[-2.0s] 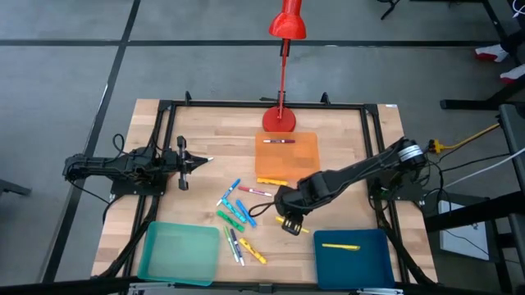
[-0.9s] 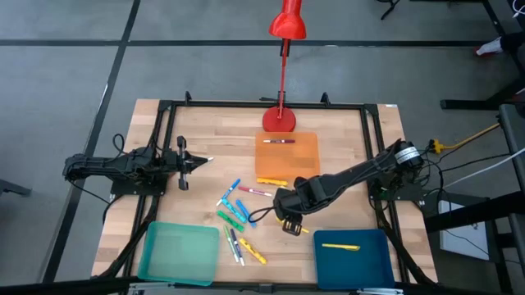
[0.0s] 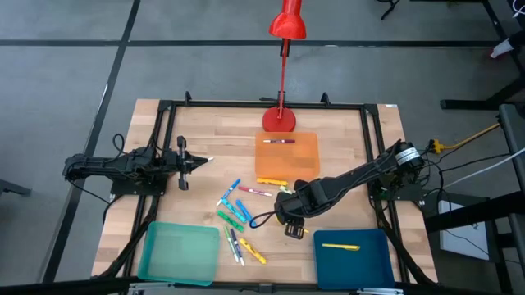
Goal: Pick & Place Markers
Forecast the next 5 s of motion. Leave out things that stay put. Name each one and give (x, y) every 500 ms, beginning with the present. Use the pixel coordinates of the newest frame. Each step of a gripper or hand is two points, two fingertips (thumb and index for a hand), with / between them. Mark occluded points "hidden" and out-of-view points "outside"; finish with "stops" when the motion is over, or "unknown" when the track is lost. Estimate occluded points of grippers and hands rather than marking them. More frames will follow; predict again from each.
person's left hand: outside outside outside outside outside outside (417, 153)/(411, 157) (411, 157)/(406, 161) (409, 136)/(404, 140) (411, 107)/(406, 107) outside
robot's right gripper: (290, 220)/(292, 210) (292, 226)/(295, 217) (293, 228)/(295, 219) (291, 230)/(293, 221) (290, 229)/(292, 221) (290, 226)/(290, 225) (290, 226)/(290, 225) (286, 221)/(286, 220) (297, 223)/(297, 222) (338, 250)/(338, 249) (346, 257)/(346, 256)

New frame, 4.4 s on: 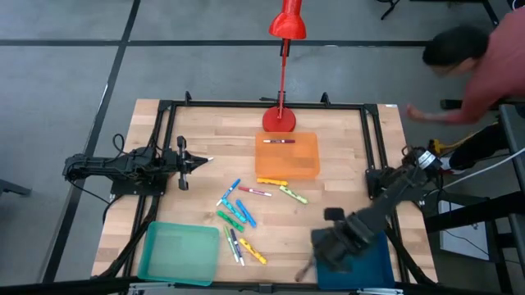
robot's right gripper: (330, 245)/(330, 244) (347, 257)/(347, 255) (346, 255)/(346, 254) (348, 259)/(348, 250) (322, 243)/(323, 234) (296, 217)/(300, 210) (283, 207)/(286, 199) (276, 208)/(279, 201) (270, 208)/(272, 200) (287, 205)/(289, 198) (294, 203)/(296, 195)

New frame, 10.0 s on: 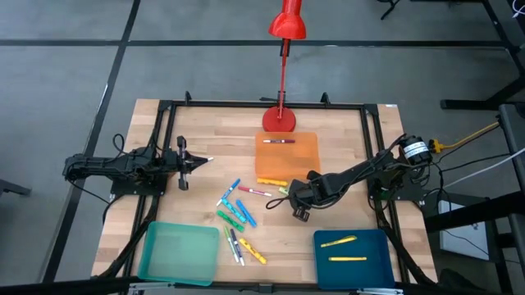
light green marker: (293, 196) (293, 196) (292, 196) (283, 201) (268, 197) (263, 196) (262, 197) (259, 198) (251, 200) (242, 202) (238, 197)
robot's right gripper: (299, 198)/(300, 195) (299, 198)/(300, 195) (299, 198)/(300, 196) (289, 204)/(290, 201) (272, 203)/(273, 200) (267, 201)/(268, 197) (266, 200)/(267, 197) (266, 205)/(267, 201) (254, 208)/(255, 205) (246, 208)/(247, 205) (243, 205)/(244, 201)

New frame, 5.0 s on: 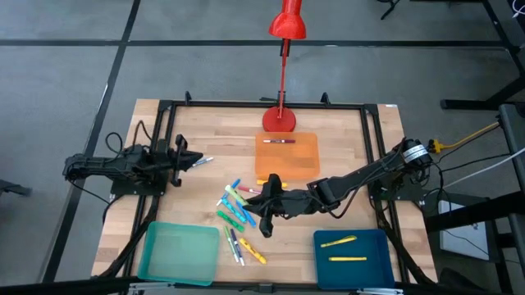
light green marker: (238, 197) (236, 196) (232, 181) (230, 161) (230, 157) (230, 157) (230, 160) (222, 168) (207, 199) hidden hidden
robot's left gripper: (203, 155)/(203, 155) (198, 153)/(197, 154) (201, 144)/(195, 151) (217, 137)/(213, 150) (237, 147)/(232, 161) (239, 154)/(235, 163) (238, 158)/(237, 161) (233, 162)/(231, 165) (216, 199)/(214, 202) (199, 237)/(197, 240) (191, 249)/(190, 252)
robot's right gripper: (243, 205)/(244, 201) (241, 204)/(242, 200) (236, 193)/(237, 189) (231, 169)/(232, 166) (231, 167)/(232, 163) (231, 167)/(232, 164) (230, 170)/(232, 165) (234, 180)/(236, 169) (246, 193)/(247, 182) (248, 198)/(249, 187) (248, 198)/(249, 187)

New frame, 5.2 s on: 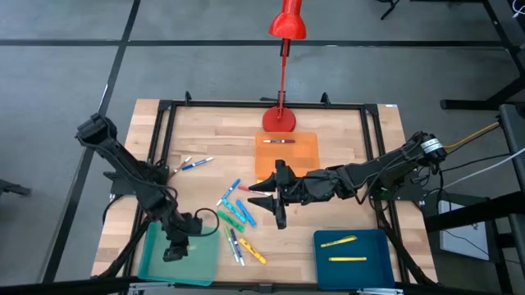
robot's left gripper: (188, 251)/(187, 256) (186, 251)/(185, 258) (196, 249)/(195, 255) (222, 212)/(221, 219) (228, 196)/(227, 203) (228, 181)/(227, 188) (209, 162)/(211, 168) (197, 161)/(200, 167) (195, 159)/(201, 162) (203, 158)/(206, 164) (200, 158)/(203, 164)
robot's right gripper: (248, 198)/(249, 187) (248, 199)/(249, 189) (248, 199)/(249, 189) (251, 203)/(251, 192) (259, 202)/(260, 192) (263, 200)/(265, 189) (265, 199)/(266, 188) (275, 190)/(275, 179) stops

